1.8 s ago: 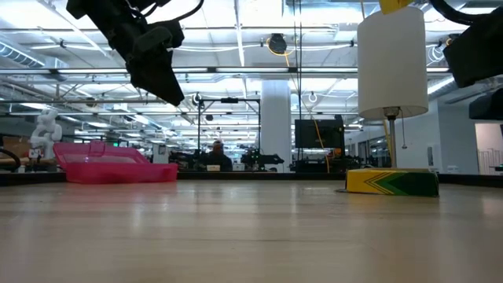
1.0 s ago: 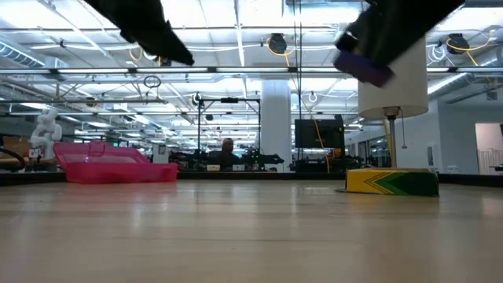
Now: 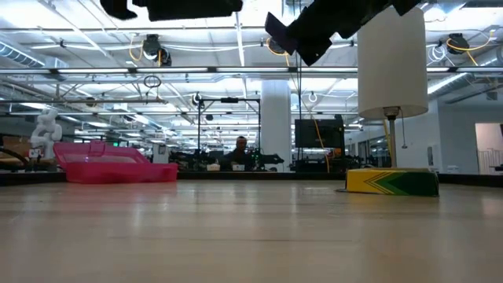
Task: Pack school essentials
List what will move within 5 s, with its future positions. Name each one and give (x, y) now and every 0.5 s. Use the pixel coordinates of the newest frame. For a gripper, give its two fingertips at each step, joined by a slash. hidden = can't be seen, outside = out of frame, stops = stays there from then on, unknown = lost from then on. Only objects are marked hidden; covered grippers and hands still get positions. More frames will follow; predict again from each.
purple eraser: (283, 34) (283, 13) (284, 16) (283, 17) (282, 31) (262, 50) (210, 73) (173, 121) (160, 153) (160, 162) hidden
robot's left gripper: (240, 4)/(231, 8) outside/(258, 9) outside/(275, 6) outside (277, 12)/(276, 13) (259, 32)/(258, 33) (215, 60)/(215, 60) (177, 117)/(176, 117) (165, 146)/(165, 146) (165, 158)/(164, 160) (165, 143)/(165, 150)
robot's right gripper: (290, 34)/(284, 43) (290, 8)/(284, 22) (291, 12)/(285, 25) (291, 13)/(285, 26) (285, 18)/(279, 34) outside/(284, 31) (336, 29)/(322, 51) (333, 70)/(322, 82) stops

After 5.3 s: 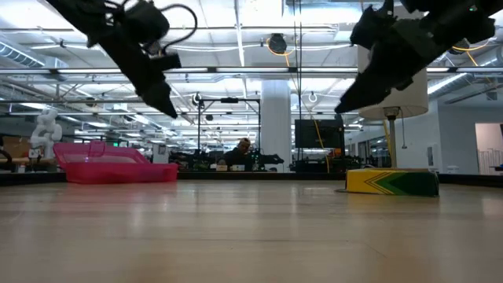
yellow and green crayon box: (391, 182) (391, 182) (391, 182) (393, 182) (386, 173) (377, 161) (359, 140) (330, 114) (323, 114) stops
robot's left gripper: (174, 114)/(177, 119) (182, 93)/(185, 94) (186, 89)/(188, 90) (187, 89)/(188, 90) (187, 89)/(188, 90) (186, 89)/(188, 90) (201, 71)/(200, 69) (239, 48)/(233, 55) (283, 67)/(280, 91) (310, 75)/(307, 104) (310, 92)/(305, 111)
robot's right gripper: (341, 95)/(337, 106) (405, 136)/(395, 146) (405, 160)/(403, 162) (405, 178)/(404, 178) (408, 188)/(405, 185) (407, 187)/(405, 185) (374, 140)/(371, 153) (340, 103)/(338, 130) (332, 102)/(331, 131) stops

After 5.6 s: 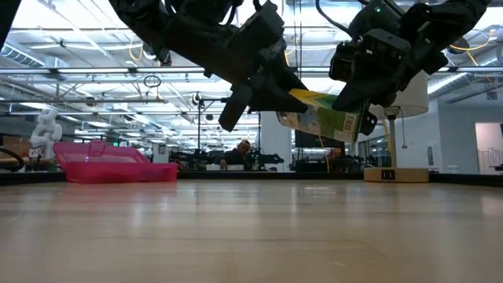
yellow and green crayon box: (323, 115) (321, 113) (308, 108) (293, 95) (278, 82) (264, 75) (261, 78) (263, 75) (265, 75) (264, 71) (261, 67)
robot's left gripper: (309, 96)/(305, 108) (309, 96)/(305, 108) (298, 93)/(296, 105) (278, 75)/(277, 85) (271, 60)/(270, 70) (271, 57)/(270, 67) (266, 64)/(264, 74) (272, 59)/(270, 69) (273, 56)/(272, 65) (272, 48)/(273, 57) outside/(245, 3)
robot's right gripper: (334, 104)/(331, 131) (333, 95)/(326, 126) (327, 59)/(324, 84) (337, 72)/(328, 82) (324, 66)/(319, 70) (306, 79)/(303, 73) (301, 67)/(301, 62) (283, 74)/(285, 66) (284, 73)/(285, 68) (283, 69)/(284, 65) (282, 66)/(283, 64)

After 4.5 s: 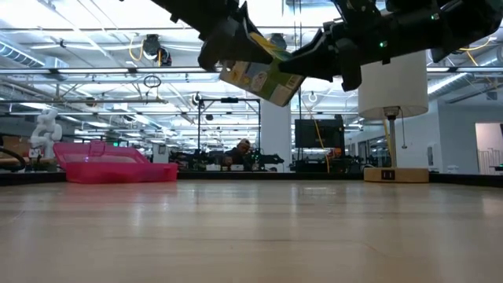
yellow and green crayon box: (264, 71) (261, 67) (259, 59) (262, 60) (265, 62) (265, 61) (265, 61) stops
robot's left gripper: (272, 48)/(273, 57) outside/(245, 3) (213, 31)/(213, 31) (233, 29)/(233, 28) (239, 46)/(239, 45) (224, 40)/(222, 39) (220, 33)/(220, 33) (232, 45)/(232, 45) (235, 45)/(235, 45) (222, 17)/(223, 14) (249, 3)/(251, 12)
robot's right gripper: (283, 69)/(284, 65) (282, 66)/(283, 64) (281, 60)/(281, 58) (279, 51)/(280, 50) (279, 47)/(279, 46) (279, 46)/(279, 45) (279, 47)/(279, 46) (279, 46)/(279, 45) (278, 39)/(279, 38) (278, 40)/(278, 39) (276, 46)/(277, 43)

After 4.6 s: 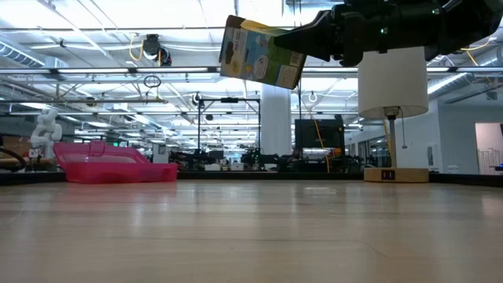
yellow and green crayon box: (264, 53) (264, 57) (263, 57) (262, 56) (260, 54) (255, 57) (236, 62) (196, 82) (160, 102) (133, 134) (130, 150)
robot's left gripper: outside (254, 4)/(255, 14) (255, 40)/(255, 54) (257, 49)/(256, 62) (257, 50)/(256, 56) (252, 52)/(251, 58) (232, 58)/(232, 62) (193, 78)/(192, 82) (154, 97)/(154, 102) (132, 131)/(132, 136) (131, 147)/(130, 152)
robot's right gripper: (278, 41)/(278, 39) (276, 49)/(277, 45) (276, 53)/(277, 48) (275, 47)/(276, 43) (275, 47)/(275, 42) (275, 43)/(276, 34) (275, 50)/(280, 41) (275, 55)/(280, 47) stops

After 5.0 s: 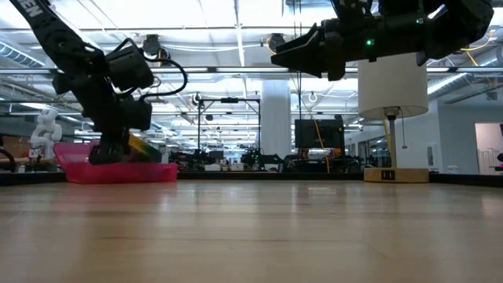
yellow and green crayon box: (130, 150) (130, 155) (130, 158) (128, 159) stops
robot's left gripper: (131, 147)/(130, 152) (132, 152)/(131, 157) (128, 145)/(124, 163) (124, 146)/(127, 159) (112, 156)/(117, 164) (119, 136)/(127, 140) (149, 96)/(156, 94) (171, 44)/(171, 42) (174, 30)/(174, 30) (169, 49)/(168, 48) (156, 73)/(156, 73)
robot's right gripper: (275, 59)/(280, 50) (275, 59)/(280, 50) (275, 59)/(280, 50) (275, 60)/(280, 51) (275, 60)/(280, 51) (275, 61)/(280, 52) (275, 61)/(281, 57) (288, 29)/(290, 34) (317, 44)/(317, 44) (347, 61)/(347, 61) (362, 76)/(362, 76)

